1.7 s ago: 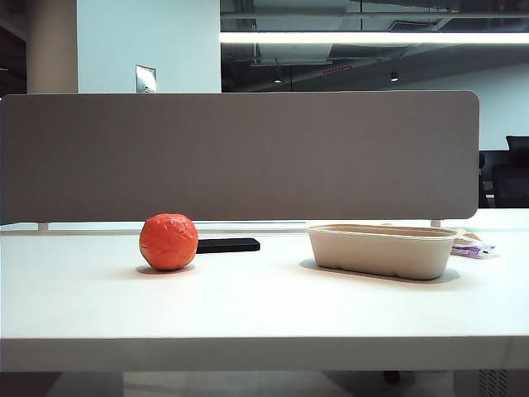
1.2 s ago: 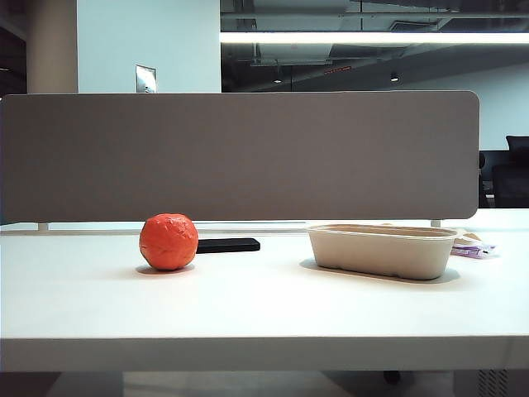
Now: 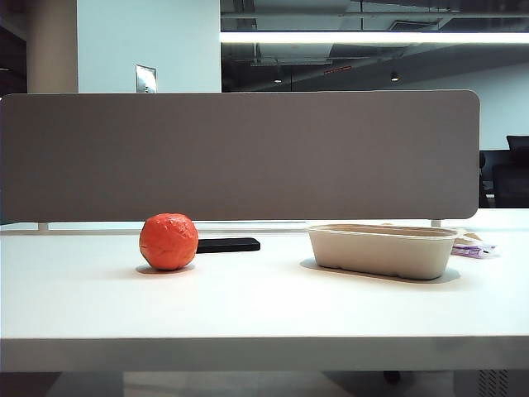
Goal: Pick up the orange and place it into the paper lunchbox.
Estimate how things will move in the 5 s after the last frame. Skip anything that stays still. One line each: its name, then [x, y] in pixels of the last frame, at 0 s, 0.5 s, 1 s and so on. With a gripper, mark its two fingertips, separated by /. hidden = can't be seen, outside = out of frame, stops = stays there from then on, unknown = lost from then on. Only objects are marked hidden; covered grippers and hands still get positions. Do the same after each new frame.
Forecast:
orange: [169, 241] [169, 241] [169, 241] [169, 241] [169, 241] [169, 241] [171, 237] [177, 218] [202, 160] [265, 101] [326, 97]
robot's left gripper: outside [76, 18]/[80, 16] [109, 90]/[159, 73] [147, 186]/[196, 181] [156, 222]/[204, 221] [160, 235]/[208, 234] [158, 249]/[206, 248] [171, 231]/[208, 229] [192, 170]/[227, 159] [267, 102]/[302, 84] [347, 112]/[386, 95]
robot's right gripper: outside outside outside outside outside outside outside outside [512, 8]/[512, 8] outside outside

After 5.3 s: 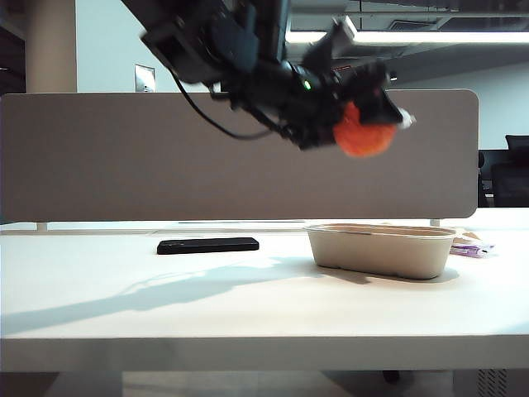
orange: [365, 127] [380, 194] [383, 230] [387, 239] stops
robot's left gripper: [359, 138]/[400, 124] [375, 201]/[418, 193] [375, 229]/[423, 223] [368, 227]/[425, 221] [361, 173]/[417, 161] [341, 137]/[344, 136] [238, 53]/[241, 51] [145, 53]/[147, 51] [7, 35]/[8, 33] outside outside

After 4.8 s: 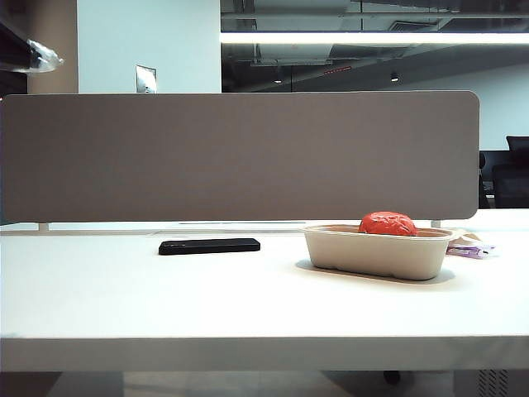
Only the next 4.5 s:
robot's left gripper: [8, 58]/[11, 56] outside outside outside outside stops

